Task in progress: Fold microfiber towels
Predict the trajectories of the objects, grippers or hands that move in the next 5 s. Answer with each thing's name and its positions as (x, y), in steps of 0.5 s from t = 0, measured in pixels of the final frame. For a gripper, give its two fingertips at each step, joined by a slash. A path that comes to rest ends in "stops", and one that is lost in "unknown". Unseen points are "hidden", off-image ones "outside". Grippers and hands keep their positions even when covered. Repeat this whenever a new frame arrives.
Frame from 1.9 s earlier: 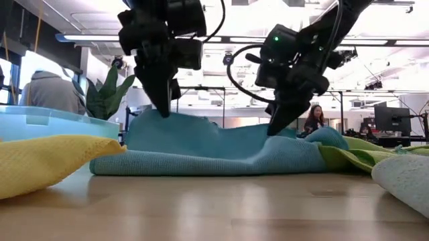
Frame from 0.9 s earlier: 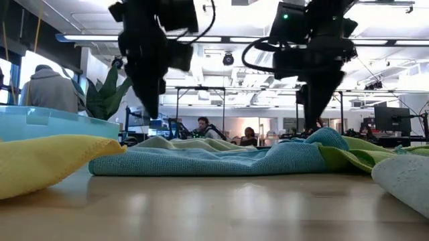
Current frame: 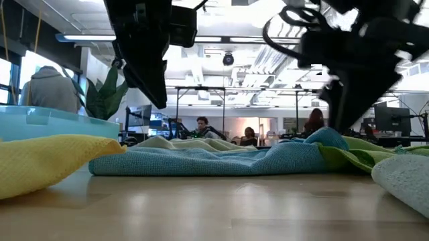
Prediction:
light blue microfiber towel: (221, 159) (221, 159) (229, 161) (243, 161) (248, 161) (249, 161) (249, 160) (248, 160) (221, 160) stops
robot's left gripper: (162, 106)/(162, 101) (157, 104)/(157, 99) (157, 104)/(157, 99) (169, 97)/(170, 90) (191, 88)/(189, 73) (198, 145)/(189, 139) (180, 175)/(175, 186) (159, 189)/(156, 194) (119, 179)/(119, 179) stops
robot's right gripper: (341, 135)/(331, 141) (328, 148)/(327, 150) (368, 157)/(368, 157) (387, 147)/(387, 147) (380, 99)/(376, 115) (358, 80)/(345, 94) (351, 78)/(339, 92) (345, 84)/(329, 95) (341, 105)/(323, 115) (297, 130)/(288, 135) (355, 170)/(338, 172)

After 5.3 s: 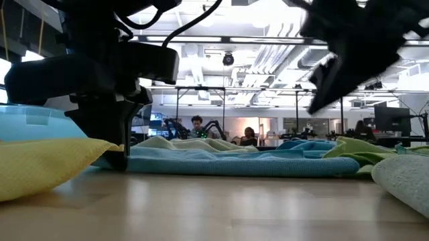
light blue microfiber towel: (220, 163) (220, 163) (216, 163) (214, 163) (214, 163) (214, 163) (214, 163) (212, 162) (210, 162) (214, 156) (224, 143)
robot's left gripper: (118, 176)/(118, 176) (115, 178)/(114, 178) (115, 168)/(111, 170) (144, 119)/(136, 109) (294, 90)/(304, 81) (329, 131)/(346, 128) (332, 120)/(356, 118) (320, 145)/(346, 151) (300, 172)/(322, 176) (318, 166)/(319, 166) (300, 109)/(300, 109)
robot's right gripper: (317, 104)/(307, 111) (296, 99)/(293, 109) (304, 97)/(299, 113) (340, 93)/(323, 108) (373, 61)/(356, 76) (369, 66)/(354, 80) (374, 66)/(358, 80) stops

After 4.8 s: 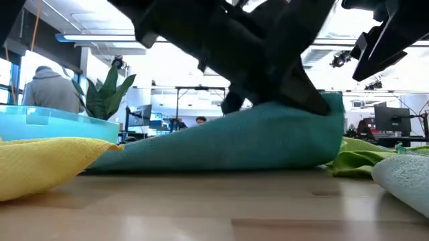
light blue microfiber towel: (231, 142) (205, 142) (171, 139) (148, 145) (140, 150) stops
robot's left gripper: (325, 108)/(325, 108) (267, 116)/(267, 116) (173, 99)/(173, 99) (127, 116)/(127, 116) (105, 132)/(106, 132) (97, 144)/(106, 144) (87, 118)/(116, 117) (199, 87)/(220, 82) (212, 132)/(225, 128) (194, 149)/(201, 153) (197, 159)/(206, 166)

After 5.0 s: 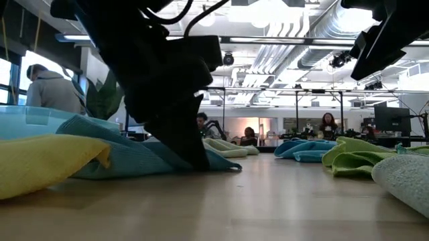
light blue microfiber towel: (140, 153) (141, 148) (143, 135) (137, 137) (131, 144) (131, 145) (131, 145) (131, 145) (131, 146) stops
robot's left gripper: (197, 159)/(206, 166) (202, 157)/(202, 157) (201, 99)/(201, 99) (171, 98)/(171, 98) (149, 128)/(151, 128) (145, 92)/(158, 91) (176, 55)/(184, 44) (157, 106)/(170, 87) (187, 134)/(198, 137) (149, 119)/(163, 131) (123, 85)/(135, 92)

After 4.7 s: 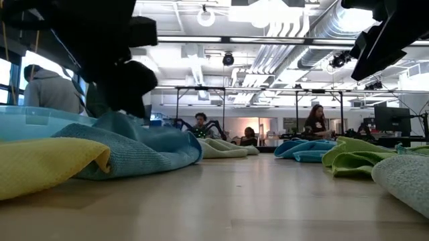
light blue microfiber towel: (130, 149) (130, 149) (130, 150) (126, 151) (123, 151) (119, 152) (133, 153) (152, 154) (158, 154) stops
robot's left gripper: (128, 101)/(141, 115) (131, 70)/(141, 64) (174, 120)/(191, 106) (179, 142)/(202, 133) (162, 144)/(183, 139) (126, 145)/(143, 151) (133, 155)/(151, 160) (189, 147)/(211, 140) (202, 120)/(221, 107) (168, 118)/(181, 108) (191, 132)/(205, 126)
robot's right gripper: (370, 63)/(355, 78) (370, 61)/(355, 77) (371, 52)/(354, 72) (318, 12)/(309, 40) (283, 23)/(281, 48) (265, 38)/(269, 57) (217, 71)/(224, 88) (217, 93)/(220, 108) (206, 115)/(212, 126) (193, 154)/(200, 157) (198, 162)/(205, 164)

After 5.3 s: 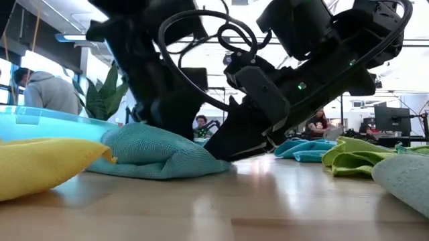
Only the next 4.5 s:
robot's left gripper: (180, 155)/(192, 161) (168, 140)/(175, 148) (157, 115)/(164, 116) (139, 121)/(145, 119) (86, 153)/(86, 163) (145, 91)/(140, 71) (165, 111)/(155, 94) (167, 161)/(149, 193) (144, 153)/(125, 184) (134, 149)/(123, 175)
robot's right gripper: (201, 164)/(208, 167) (206, 167)/(214, 169) (191, 137)/(200, 142) (208, 166)/(216, 165) (215, 174)/(221, 172) (221, 109)/(220, 115) (264, 129)/(254, 138) (300, 147)/(278, 151) (301, 149)/(279, 152) (291, 145)/(272, 148)

